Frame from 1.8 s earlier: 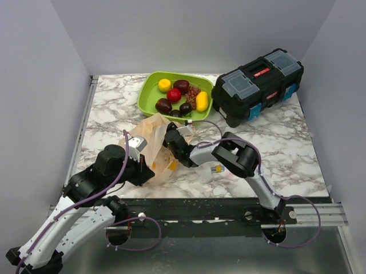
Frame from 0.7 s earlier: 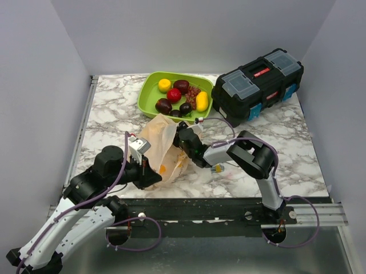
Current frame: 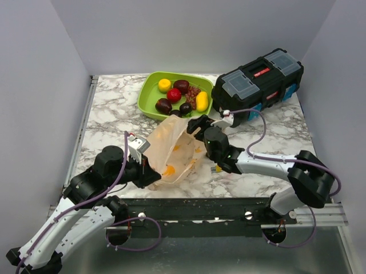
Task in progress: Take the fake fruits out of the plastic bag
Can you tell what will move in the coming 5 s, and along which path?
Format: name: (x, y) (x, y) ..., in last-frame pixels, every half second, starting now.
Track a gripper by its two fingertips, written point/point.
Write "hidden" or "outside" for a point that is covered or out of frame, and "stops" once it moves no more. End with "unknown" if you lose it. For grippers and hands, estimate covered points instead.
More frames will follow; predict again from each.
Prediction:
translucent peach plastic bag: (174, 151) (172, 151) (167, 154) (163, 159) (163, 159) (163, 161) (164, 163) (167, 166) (168, 165) (168, 163) (169, 161)
robot's left gripper: (161, 176)/(161, 176) (161, 176)/(162, 177) (142, 145)/(161, 154) (158, 139)/(175, 145) (166, 134)/(166, 134) (166, 135)/(166, 135) (168, 135)/(168, 135) (173, 138)/(173, 138) (175, 140)/(175, 141) stops
robot's right gripper: (188, 120)/(201, 125) (173, 146)/(183, 145) (169, 146)/(177, 145) (176, 147)/(184, 146) (174, 149)/(184, 148) (160, 157)/(169, 153) (161, 151)/(170, 149) (164, 144)/(175, 147) (152, 148)/(166, 149) (145, 143)/(159, 143) (153, 143)/(162, 144)

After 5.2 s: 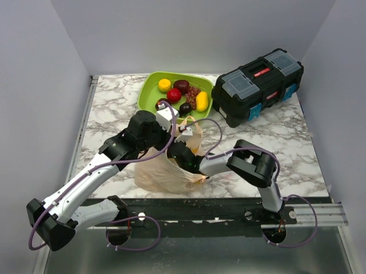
translucent peach plastic bag: (169, 160) (167, 155) (157, 153) (133, 149) (103, 146) stops
yellow fake mango: hidden (172, 135) (172, 137) (179, 130) (188, 121) (177, 103) (161, 85) (153, 86) (150, 96) (152, 98) (152, 99)
robot's left gripper: (172, 137)/(172, 137) (160, 129)/(160, 129) (144, 124)/(144, 124) (109, 119)/(109, 119) (99, 122)/(111, 118) (117, 119)/(135, 118) (122, 118)/(141, 119) (123, 117)/(142, 118) (123, 117)/(142, 118) (124, 117)/(143, 119) (128, 116)/(146, 119)
robot's right gripper: (159, 143)/(168, 143) (168, 141)/(177, 140) (164, 150)/(172, 147) (176, 137)/(185, 135) (186, 131)/(196, 130) (174, 109)/(184, 110) (155, 90)/(164, 92) (150, 91)/(158, 93) (146, 90)/(159, 94) (152, 97)/(167, 99) (187, 111)/(206, 112)

